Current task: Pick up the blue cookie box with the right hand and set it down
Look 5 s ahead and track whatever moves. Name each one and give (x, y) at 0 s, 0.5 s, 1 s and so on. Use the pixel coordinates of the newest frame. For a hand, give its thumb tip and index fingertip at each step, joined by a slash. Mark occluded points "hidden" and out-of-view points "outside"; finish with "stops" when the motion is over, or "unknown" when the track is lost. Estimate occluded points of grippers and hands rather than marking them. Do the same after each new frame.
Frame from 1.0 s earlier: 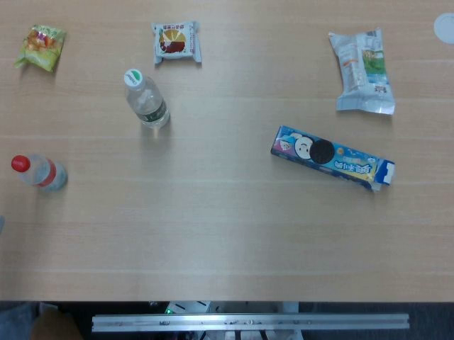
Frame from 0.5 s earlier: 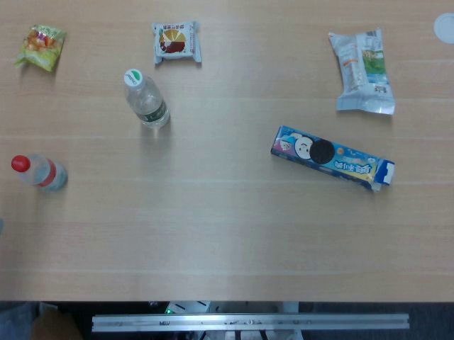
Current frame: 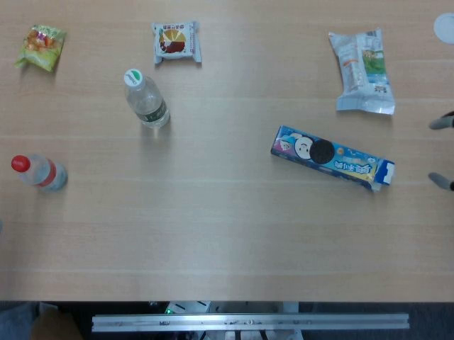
blue cookie box: (331, 158) (331, 158) (331, 158) (329, 159) (318, 158) (295, 146) (276, 144) (267, 141) (275, 134) (322, 120) (321, 119)
small dark blue cookie packet: hidden hidden hidden hidden hidden hidden (336, 177) (354, 188) (364, 193) stops
right robot hand: (430, 175)/(430, 126) (345, 161)/(334, 108) (308, 169)/(295, 117) (286, 167)/(276, 124) (270, 162)/(261, 130) (250, 155)/(237, 119) (234, 155)/(220, 117) (228, 151)/(214, 112) (235, 147)/(220, 109) (274, 136)/(256, 103) (275, 136)/(258, 106)

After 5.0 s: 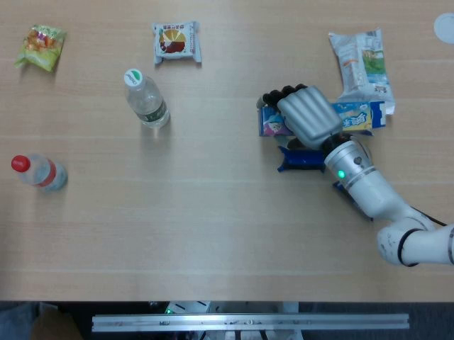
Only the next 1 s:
blue cookie box: (321, 119) (306, 131) (306, 131)
right robot hand: (275, 136)/(258, 106) (279, 142)/(261, 84) (407, 142)/(408, 78)

